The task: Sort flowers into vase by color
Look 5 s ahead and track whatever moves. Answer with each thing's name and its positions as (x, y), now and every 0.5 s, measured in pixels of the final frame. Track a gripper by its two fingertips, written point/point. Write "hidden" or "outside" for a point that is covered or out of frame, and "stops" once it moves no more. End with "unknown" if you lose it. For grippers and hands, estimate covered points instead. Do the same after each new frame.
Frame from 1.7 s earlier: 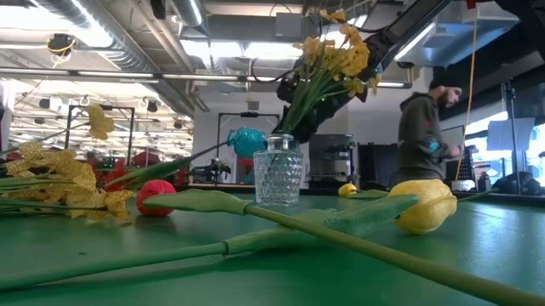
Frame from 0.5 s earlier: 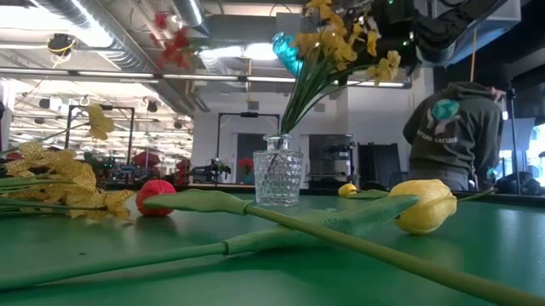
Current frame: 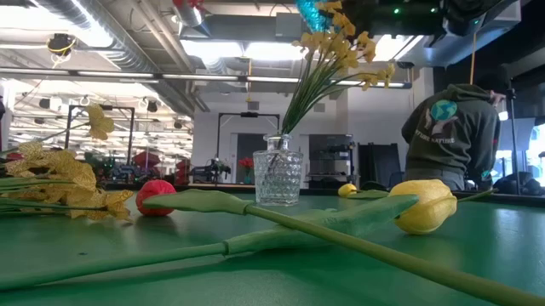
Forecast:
bunch of red flowers: (194, 3) hidden (186, 7) (174, 9) (166, 9) (165, 8) (159, 6) stops
robot's right gripper: (321, 13)/(322, 26) (326, 0)/(324, 16) outside/(319, 14) (322, 6)/(318, 22) stops

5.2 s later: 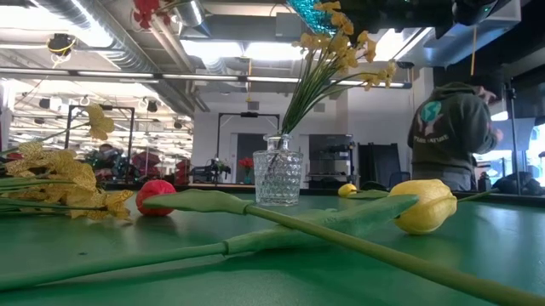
robot's left gripper: outside outside outside (153, 44)/(161, 27) outside outside outside outside outside outside outside
robot's right gripper: (321, 6)/(318, 23) (321, 6)/(318, 24) outside/(318, 13) outside/(318, 12) outside/(318, 11) outside/(318, 9) outside/(318, 11) outside/(318, 10) outside/(318, 11) (321, 9)/(318, 28) (321, 7)/(318, 24)

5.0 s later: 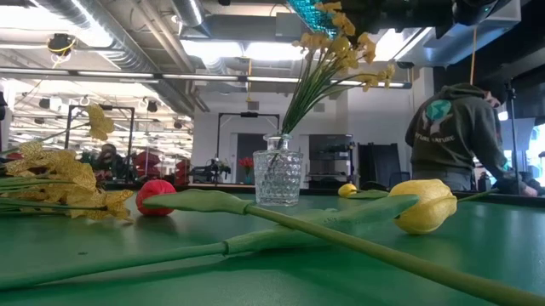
blue glass vase: (315, 14) (316, 11) (301, 14) (301, 14) (301, 14) (301, 14) (301, 15) (297, 19) (292, 25) (282, 40) (267, 62)
robot's left gripper: outside outside outside outside (264, 10)/outside (271, 4)/outside (287, 8)/outside (287, 10)/outside (287, 15)/outside (288, 25)/(297, 9) (278, 48)/(288, 36)
robot's right gripper: (321, 7)/(318, 24) outside/(312, 9) (297, 1)/(298, 17) (299, 5)/(300, 20) (299, 3)/(300, 19) (300, 0)/(299, 17) (300, 2)/(299, 19) (296, 8)/(295, 24) (291, 13)/(290, 30) (292, 20)/(293, 40) (316, 6)/(318, 28)

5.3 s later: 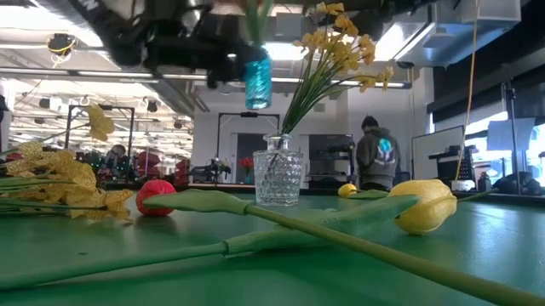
blue glass vase: (258, 76) (235, 110) (238, 136) (249, 156) (252, 165) stops
bunch of red flowers: (255, 12) (237, 36) (243, 59) (256, 74) (252, 81) (248, 81) stops
robot's left gripper: (256, 68)/(265, 57) (230, 99)/(237, 89) (234, 124)/(243, 116) (250, 144)/(259, 139) (248, 155)/(259, 154) (241, 173)/(257, 171) (214, 169)/(230, 167) (205, 121)/(212, 107) (222, 107)/(230, 93) (225, 104)/(232, 90) (226, 104)/(232, 89)
robot's right gripper: (332, 10)/(333, 30) (334, 19)/(337, 37) (354, 29)/(353, 48) (361, 36)/(359, 56) (361, 36)/(359, 56) (361, 36)/(359, 57) (361, 42)/(359, 61) (382, 95)/(389, 107) (402, 153)/(414, 153) (378, 191)/(392, 190) (384, 198)/(386, 197)

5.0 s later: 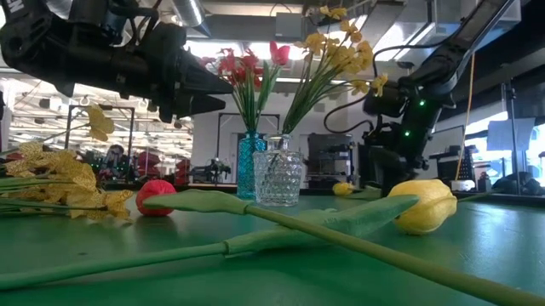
yellow tulip: (387, 194) (387, 103) (398, 34) (378, 25) (366, 25) (357, 23) (337, 23) (314, 22) (303, 18) (294, 24) (284, 30)
robot's left gripper: (226, 104)/(232, 89) (223, 79)/(228, 60) outside outside outside outside outside outside outside (288, 17)/(288, 17) (297, 34)/(297, 34)
robot's right gripper: (384, 198)/(386, 197) (379, 118)/(380, 119) outside outside outside outside outside outside outside outside outside

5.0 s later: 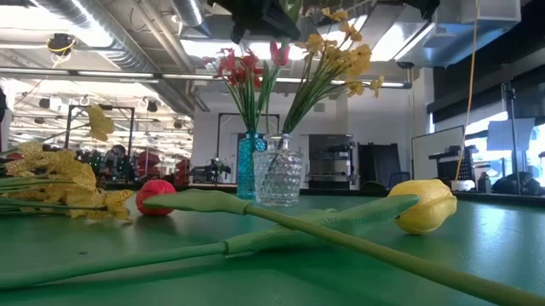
yellow tulip: (284, 30) (278, 23) (281, 27) (287, 34) (277, 45) (259, 59) (224, 77) (217, 80) stops
bunch of yellow flowers: (55, 178) (55, 178) (55, 178) (55, 178) (55, 178) (55, 178) (55, 178) (55, 178) (55, 178) (52, 174) (48, 168)
robot's left gripper: (297, 34)/(297, 34) outside (297, 24)/(297, 24) (298, 37)/(301, 33) (292, 36)/(304, 24) (249, 12)/outside outside outside (22, 77)/(3, 54) outside outside

